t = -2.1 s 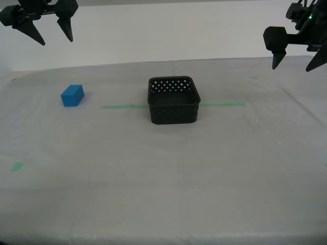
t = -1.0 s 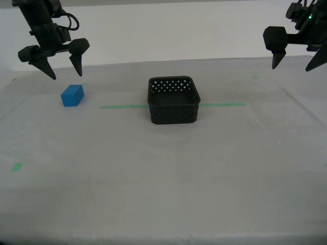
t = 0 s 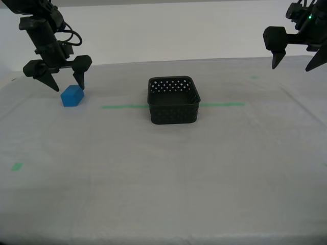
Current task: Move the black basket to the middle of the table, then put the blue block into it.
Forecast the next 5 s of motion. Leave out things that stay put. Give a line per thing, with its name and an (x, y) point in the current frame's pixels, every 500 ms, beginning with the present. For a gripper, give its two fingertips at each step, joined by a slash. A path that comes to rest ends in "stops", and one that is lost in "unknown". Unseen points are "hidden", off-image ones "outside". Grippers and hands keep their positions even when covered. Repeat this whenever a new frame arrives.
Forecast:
blue block: (73, 95) (73, 95) (73, 95) (73, 95) (73, 95) (73, 95) (73, 95) (73, 95) (73, 96) (77, 79) (90, 61)
left gripper: (59, 91)/(83, 90) (60, 95)/(85, 93) (62, 98)/(88, 97) (63, 100)/(89, 99) (63, 97)/(89, 96) (63, 96)/(88, 96) (65, 96)/(84, 97) (66, 96)/(82, 97) (66, 95)/(80, 97) (69, 77)/(84, 80) (82, 59)/(98, 62)

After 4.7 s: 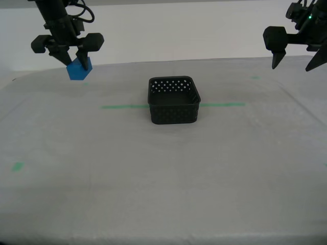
blue block: (79, 68) (103, 57) (137, 53) (157, 56) (166, 69) (166, 78) (166, 89) (166, 101) stops
left gripper: (72, 67)/(87, 70) (95, 55)/(111, 58) (128, 51)/(144, 55) (149, 55)/(165, 58) (157, 68)/(173, 72) (158, 76)/(173, 80) (157, 79)/(176, 82) (156, 80)/(179, 83) (154, 80)/(181, 83) (155, 79)/(182, 82) (154, 68)/(181, 70)

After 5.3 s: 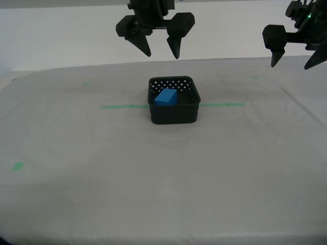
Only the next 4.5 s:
left gripper: (150, 57)/(177, 59) (128, 34)/(156, 36) (104, 27)/(133, 29) (86, 36)/(115, 38) (79, 51)/(108, 52) (72, 60)/(102, 59) (66, 65)/(97, 64) stops

